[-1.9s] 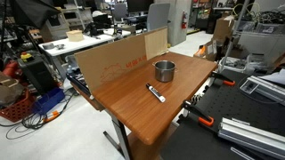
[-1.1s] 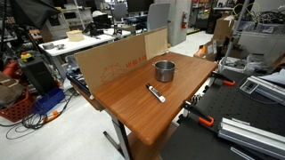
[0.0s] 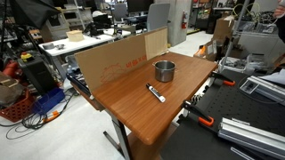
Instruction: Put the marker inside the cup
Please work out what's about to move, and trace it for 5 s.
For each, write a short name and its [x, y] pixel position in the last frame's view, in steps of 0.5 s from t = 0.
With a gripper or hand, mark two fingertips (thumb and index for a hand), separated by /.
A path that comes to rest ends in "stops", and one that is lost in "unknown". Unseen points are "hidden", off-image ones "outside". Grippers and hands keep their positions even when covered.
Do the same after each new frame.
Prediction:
human hand: [280, 4]/[276, 9] [274, 17]/[268, 20] [271, 26]/[265, 30] [269, 34]/[263, 40] [268, 43]/[262, 49] [268, 50]/[261, 53] [267, 54]/[260, 57] [266, 55]/[258, 58] [267, 53]/[260, 55] [268, 50]/[261, 52] [270, 43]/[264, 44]
gripper: outside [202, 1]/outside [187, 24]/[171, 24] [176, 47]/[159, 52] [170, 66]/[152, 74] [168, 79]/[151, 89] [170, 85]/[154, 96] [169, 87]/[154, 98] [164, 91]/[156, 98] [164, 91]/[161, 94] [158, 92]/[154, 95]

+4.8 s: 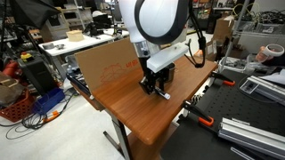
black and white marker: [159, 92] [150, 83] [151, 65] [153, 47] [158, 46] [162, 53] [165, 60] [165, 65] [163, 68] stops
human hand: [268, 48]/[261, 50] [272, 36]/[267, 36] [273, 32]/[267, 34] [272, 31]/[266, 33] [272, 37]/[265, 39] [271, 43]/[265, 44] [270, 47]/[264, 46] [268, 48]/[262, 47] [269, 45]/[263, 45] [273, 37]/[267, 36] [276, 29]/[271, 29]
gripper: [162, 92]/[158, 95] [153, 85]/[149, 88] [150, 63]/[145, 66] [155, 48]/[151, 50] [159, 46]/[155, 48] [163, 52]/[159, 54] [166, 59]/[162, 62] [169, 64]/[164, 67] [172, 61]/[159, 69] [173, 60]/[157, 69] [168, 53]/[151, 60]

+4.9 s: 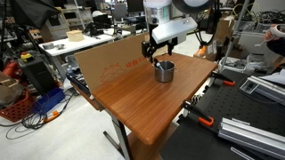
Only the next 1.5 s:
gripper: [169, 55]/[152, 62] [163, 41]/[143, 45] [170, 34]/[149, 38] [173, 33]/[152, 37]

